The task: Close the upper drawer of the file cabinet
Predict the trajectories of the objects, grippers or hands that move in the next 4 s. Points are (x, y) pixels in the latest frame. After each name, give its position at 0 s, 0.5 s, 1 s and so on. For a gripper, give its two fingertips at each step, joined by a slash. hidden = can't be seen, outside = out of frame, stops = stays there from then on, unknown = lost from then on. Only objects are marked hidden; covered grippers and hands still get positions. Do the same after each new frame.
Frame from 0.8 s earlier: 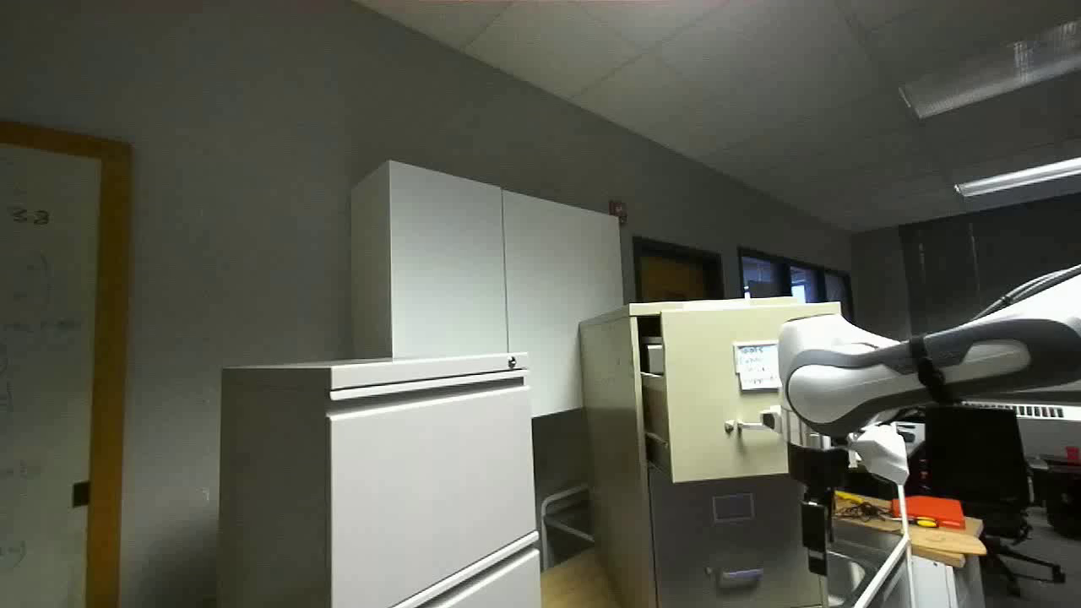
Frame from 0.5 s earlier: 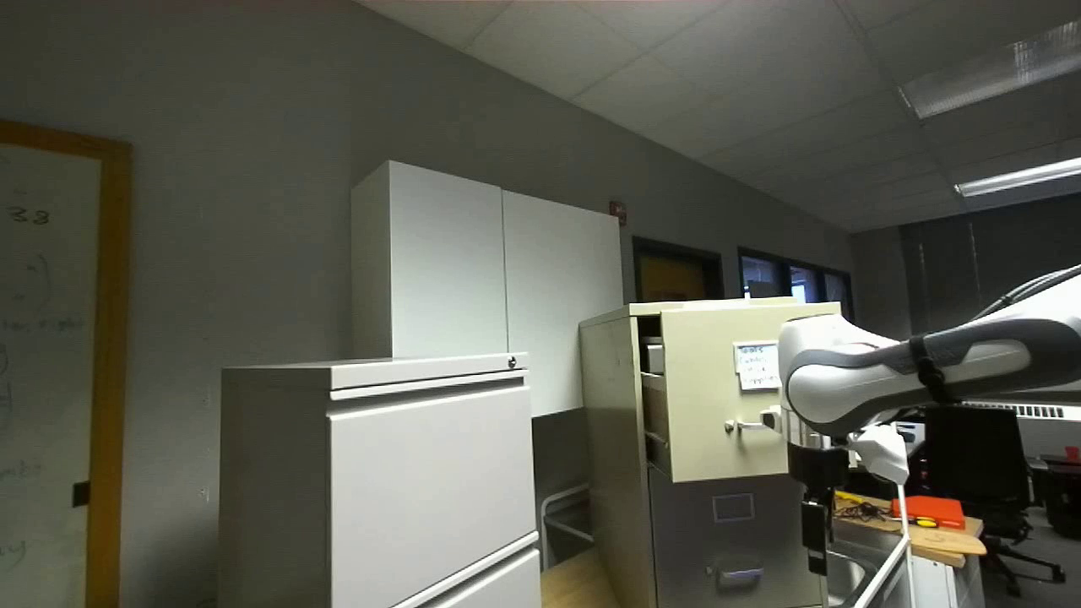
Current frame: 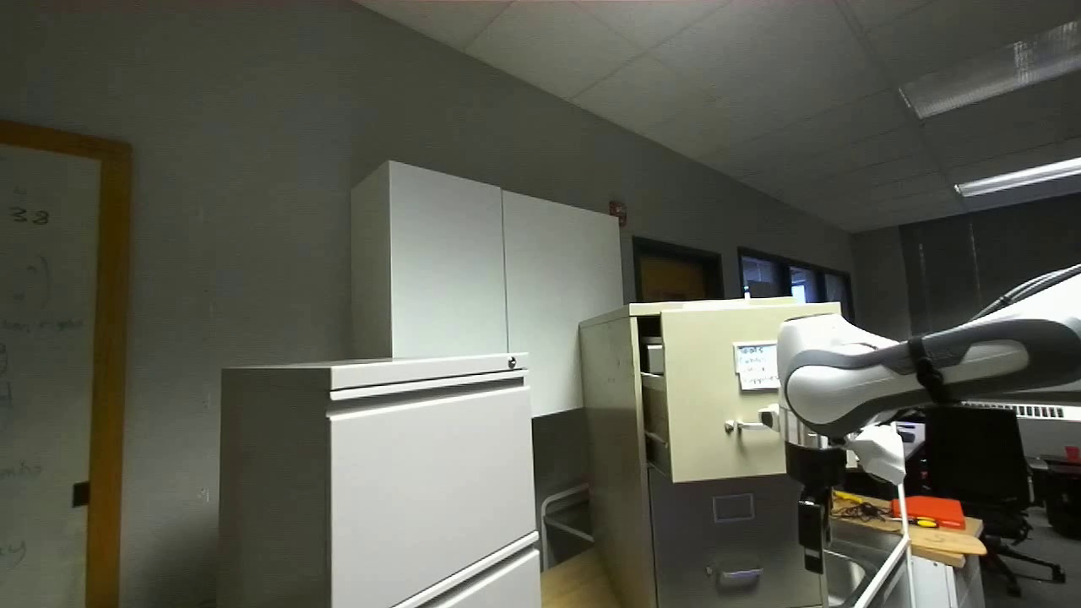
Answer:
gripper: (824, 543)/(816, 572) (782, 506)/(774, 521) (741, 451)/(741, 451) (732, 384)/(731, 384) (743, 379)/(742, 379) (734, 381)/(733, 382) (728, 380)/(727, 381) (721, 380)/(720, 380) (714, 380)/(714, 380)

